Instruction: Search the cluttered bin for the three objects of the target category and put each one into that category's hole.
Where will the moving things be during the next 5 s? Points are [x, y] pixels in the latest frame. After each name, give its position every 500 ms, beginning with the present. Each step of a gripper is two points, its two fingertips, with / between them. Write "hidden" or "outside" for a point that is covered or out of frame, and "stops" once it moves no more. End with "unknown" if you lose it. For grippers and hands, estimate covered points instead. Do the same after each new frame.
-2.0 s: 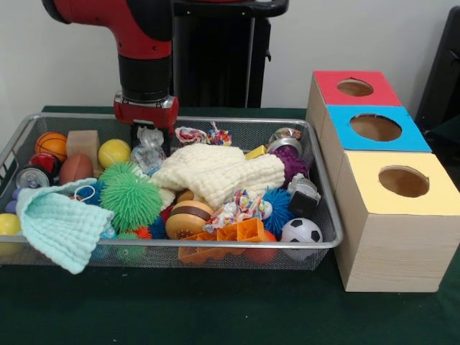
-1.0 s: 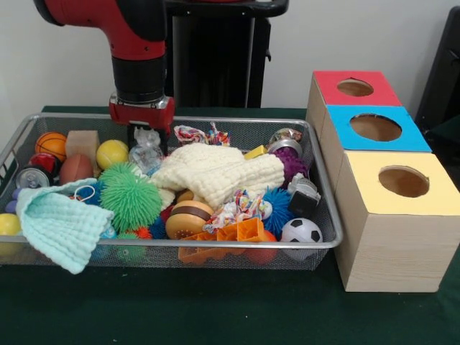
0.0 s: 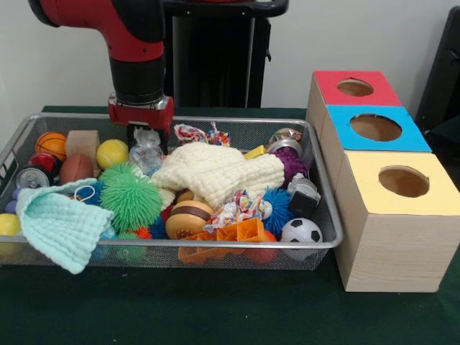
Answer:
gripper: [155, 159]/[134, 157] [149, 147]/[126, 144] [139, 140]/[115, 137] [140, 141]/[117, 138] [144, 143]/[120, 141] [154, 148]/[129, 147] [169, 148]/[144, 149] [175, 156]/[150, 158] [175, 163]/[149, 166] [176, 163]/[151, 167] [167, 152]/[142, 156]

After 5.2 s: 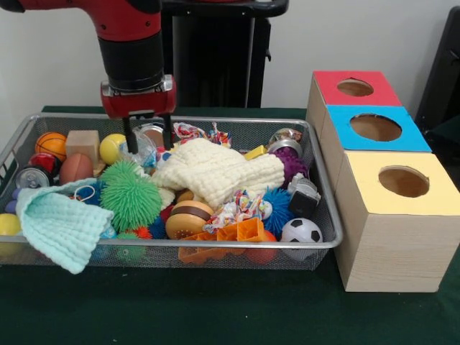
crushed clear plastic bottle: [138, 151] [140, 149] [141, 150] [138, 151] [137, 152] [137, 152] [137, 152] [138, 152] [138, 154] [135, 155] [127, 153]
polka-dot wrapper: [167, 155] [167, 155] [167, 155] [165, 156] [165, 155] [165, 155] [164, 156] [164, 156] [164, 156] [161, 154] [156, 152]
gripper: [160, 150]/[134, 153] [152, 149]/[126, 152] [153, 152]/[127, 156] [162, 158]/[138, 162] [155, 162]/[155, 162] [155, 162]/[155, 162] [166, 160]/[142, 164] [164, 160]/[140, 164] [168, 162]/[145, 167] [163, 165]/[140, 170] [156, 165]/[134, 169]

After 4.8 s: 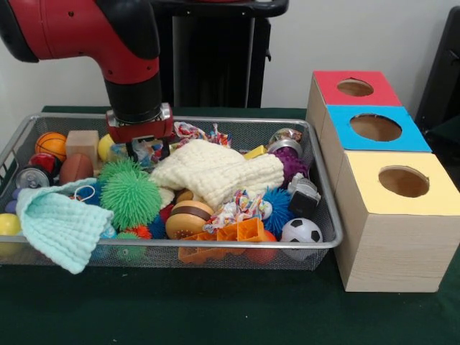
crushed clear plastic bottle: [131, 154] [118, 152] [114, 151] [112, 149] [114, 148] [119, 151] [119, 151] [119, 151] [119, 151] [119, 153] [119, 155]
gripper: [158, 165]/[135, 170] [146, 162]/[123, 166] [144, 160]/[121, 164] [143, 156]/[120, 160] [122, 130]/[98, 133] [100, 121]/[75, 123] [108, 126]/[84, 128] [116, 129]/[92, 132] [128, 134]/[105, 138] [131, 139]/[109, 143] [129, 144]/[106, 148]

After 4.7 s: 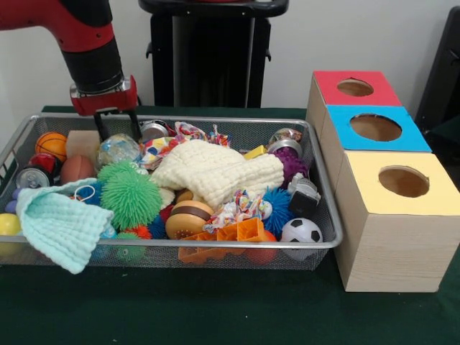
crushed clear plastic bottle: [119, 153] [119, 156] [121, 159] [121, 160] [118, 160] [116, 161] [112, 161] stops
polka-dot wrapper: [158, 152] [158, 152] [160, 152] [160, 153] [158, 155] [158, 153] [152, 143] [147, 137] [143, 135] stops
gripper: [131, 141]/[108, 145] [129, 145]/[106, 149] [138, 149]/[115, 154] [152, 146]/[129, 151] [147, 151]/[123, 154] [137, 152]/[113, 152] [114, 147]/[93, 143] [115, 141]/[97, 137] [116, 136]/[99, 132] [104, 119]/[89, 112] [73, 93]/[61, 86]

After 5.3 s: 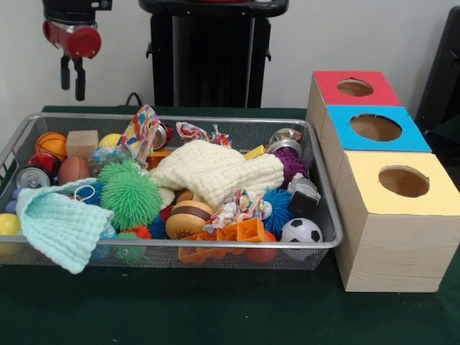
gripper: [74, 95]/[62, 87] [110, 115]/[96, 106] [123, 132]/[111, 122] [106, 139]/[96, 129] [98, 143]/[90, 133] [98, 144]/[90, 133] [116, 137]/[106, 126] [115, 130]/[105, 118] [101, 131]/[93, 119] [82, 142]/[75, 129] [88, 154]/[81, 142]

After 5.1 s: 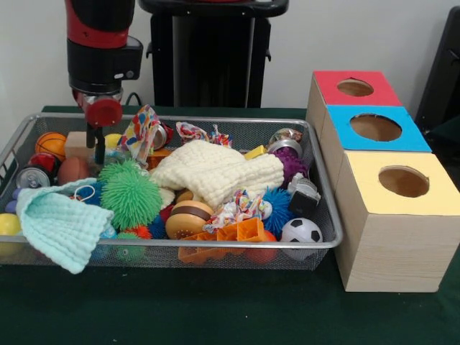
crushed clear plastic bottle: [111, 160] [114, 162] [116, 163] [117, 163] [119, 165] [119, 165] [118, 165] [117, 165] [117, 164] [116, 162] [115, 160]
gripper: [94, 158]/[86, 146] [100, 161]/[92, 149] [104, 162]/[96, 150] [105, 162]/[97, 150] [102, 157]/[102, 157] [103, 157]/[102, 156] [108, 163]/[99, 151] [108, 164]/[99, 151] [110, 165]/[101, 152] [113, 170]/[105, 158] [108, 169]/[104, 164]

